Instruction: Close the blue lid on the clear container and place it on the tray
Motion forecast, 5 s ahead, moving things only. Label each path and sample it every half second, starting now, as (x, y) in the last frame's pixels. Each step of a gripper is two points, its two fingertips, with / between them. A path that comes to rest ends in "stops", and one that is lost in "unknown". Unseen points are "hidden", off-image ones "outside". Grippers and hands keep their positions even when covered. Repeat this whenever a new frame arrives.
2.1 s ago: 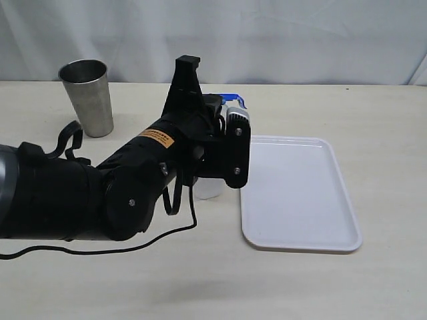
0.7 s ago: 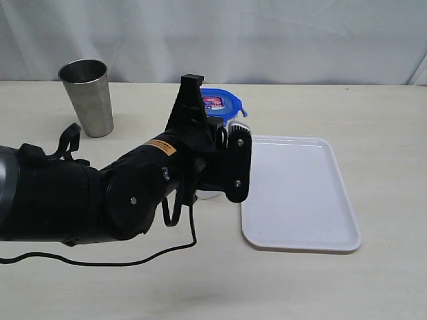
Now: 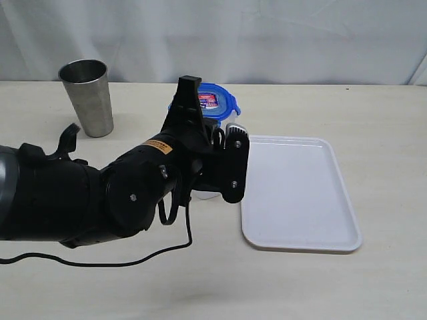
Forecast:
blue lid: (205, 103) (209, 109) (211, 111) (211, 111) (210, 111) (208, 110) (206, 110) (208, 111) stops
robot's left gripper: (213, 125)/(213, 126) (212, 112)/(212, 114) (219, 123)/(219, 125) (218, 128)/(218, 130) (216, 128)/(216, 130) (213, 126)/(213, 128) (212, 126)/(212, 128) (218, 132)/(218, 134) stops

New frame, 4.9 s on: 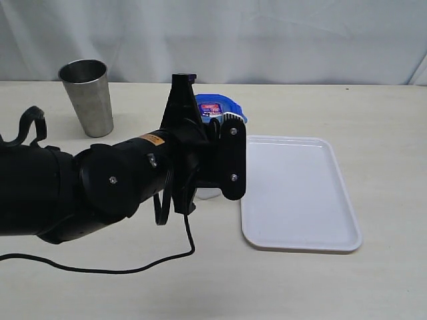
robot's left gripper: (217, 130)/(217, 132) (215, 128)/(215, 129) (217, 130)/(217, 131) (217, 130)/(217, 132) (217, 130)/(217, 132) (217, 124)/(217, 138) (215, 114)/(216, 149) (203, 120)/(208, 156) (187, 117)/(196, 152) (168, 107)/(180, 141) (140, 99)/(153, 126)

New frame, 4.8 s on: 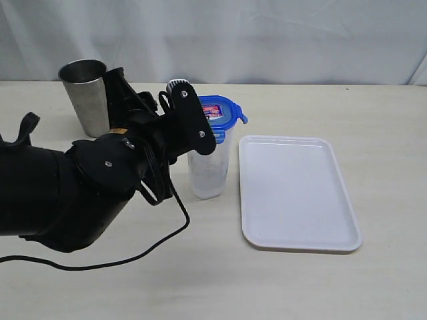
robot's left gripper: (150, 102)/(165, 136) (126, 110)/(126, 110) (133, 75)/(133, 75) outside (135, 67)/(135, 67) (142, 100)/(142, 100) (160, 101)/(160, 101) (169, 107)/(169, 107) (169, 107)/(169, 107) (168, 109)/(168, 109) (174, 114)/(174, 114)
robot's right gripper: outside outside outside outside outside outside outside outside outside (305, 99)/(306, 99) (278, 143)/(279, 141)

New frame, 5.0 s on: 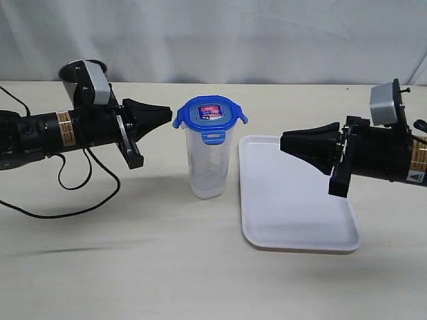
robot's left gripper: (174, 114)/(174, 114) (178, 115)/(178, 115) (181, 112)/(181, 112) (181, 117)/(181, 117) (147, 123)/(147, 123) (162, 150)/(162, 150) (172, 142)/(190, 181) (195, 135)/(214, 174) (202, 137)/(220, 174) (211, 141)/(229, 179) (210, 140)/(228, 178)
robot's right gripper: (278, 143)/(279, 141) (255, 147)/(256, 146) (254, 148)/(255, 147) (258, 142)/(259, 141) (258, 142)/(259, 141) (258, 143)/(259, 141) (259, 146)/(260, 144) (259, 146)/(260, 144) (259, 146)/(260, 144) (266, 146)/(267, 145) (269, 146)/(271, 146)

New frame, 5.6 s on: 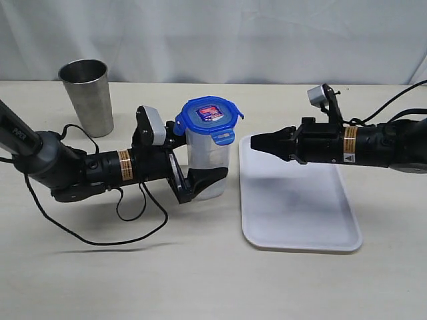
clear plastic container: (209, 153) (209, 153) (209, 153) (200, 156) (190, 158) (184, 160) stops
blue lid: (209, 117) (209, 117) (209, 117) (199, 119) (189, 122) (183, 124) (182, 125) (182, 125) (181, 123) (178, 121) (179, 121)
robot's left gripper: (208, 134)/(228, 170) (211, 133)/(230, 170) (218, 132)/(236, 170) (219, 135)/(234, 164) (209, 141)/(220, 171) (199, 146)/(206, 176) stops
robot's right gripper: (249, 142)/(250, 142) (233, 150)/(234, 150) (232, 150)/(233, 150) (232, 150)/(233, 150) (242, 139)/(243, 139) (250, 92)/(266, 95) (209, 64)/(238, 56) (218, 91)/(246, 85) (185, 119)/(209, 120) (185, 125)/(208, 126) (191, 118)/(222, 117)

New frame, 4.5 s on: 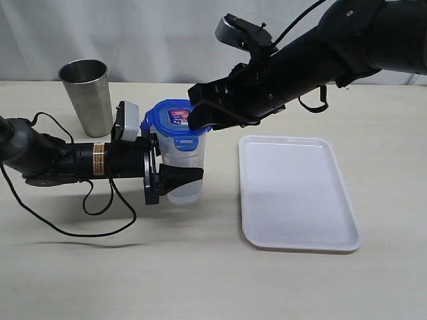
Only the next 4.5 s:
clear plastic container: (181, 159) (181, 159) (180, 159) (178, 159) (176, 159) (174, 157) (173, 156) (175, 157) (182, 157) (179, 155)
blue lid: (178, 121) (179, 121) (176, 121) (173, 122) (170, 123) (168, 122) (168, 121) (171, 124) (180, 122) (177, 116)
robot's right gripper: (185, 125)/(209, 126) (191, 117)/(222, 117) (189, 119)/(216, 119) (186, 128)/(207, 129) (176, 137)/(196, 141) (174, 139)/(192, 143) (175, 138)/(191, 143) (168, 140)/(193, 148) (186, 131)/(211, 136) (188, 104)/(209, 100)

